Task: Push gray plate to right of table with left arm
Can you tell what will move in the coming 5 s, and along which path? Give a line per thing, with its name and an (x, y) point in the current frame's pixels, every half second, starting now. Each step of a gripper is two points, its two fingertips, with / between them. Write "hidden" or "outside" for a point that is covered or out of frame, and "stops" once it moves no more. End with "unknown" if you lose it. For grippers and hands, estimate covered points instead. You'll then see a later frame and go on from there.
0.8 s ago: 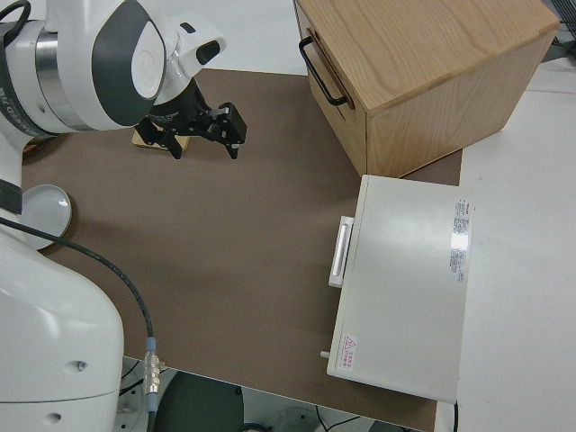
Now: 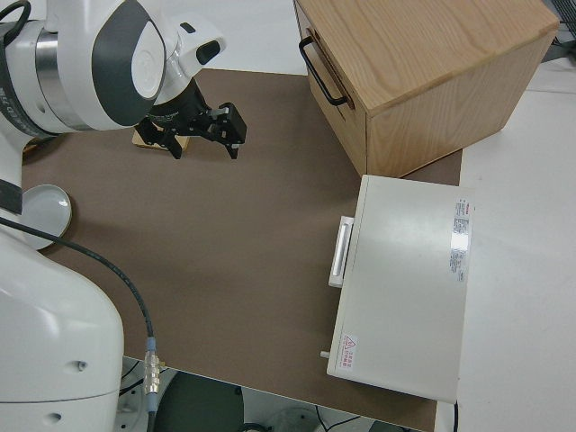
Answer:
gray plate: (40, 218) (40, 218) (40, 218) (40, 218) (40, 218) (39, 218) (37, 219) (41, 219) (48, 219) (68, 221) (96, 224)
left gripper: outside outside outside outside (16, 212)/(7, 216) (16, 213)/(9, 216) (15, 214)/(12, 216) (18, 214)/(17, 217) (25, 215)/(23, 217) (45, 217)/(43, 220) (73, 221)/(71, 224)

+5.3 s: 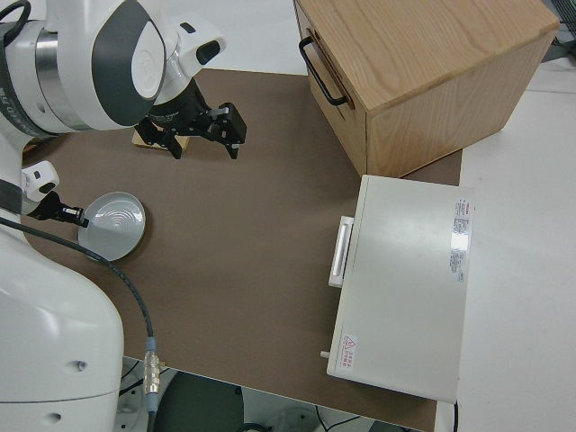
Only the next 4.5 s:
gray plate: (112, 226) (148, 230) (181, 235) (203, 240) (210, 242) (217, 244) stops
left gripper: (88, 223)/(85, 226) (122, 228)/(119, 230) (153, 233)/(151, 236) (171, 235)/(165, 238) (169, 228)/(153, 229) (167, 221)/(141, 221) (149, 210)/(116, 209) (109, 195)/(76, 193) outside outside

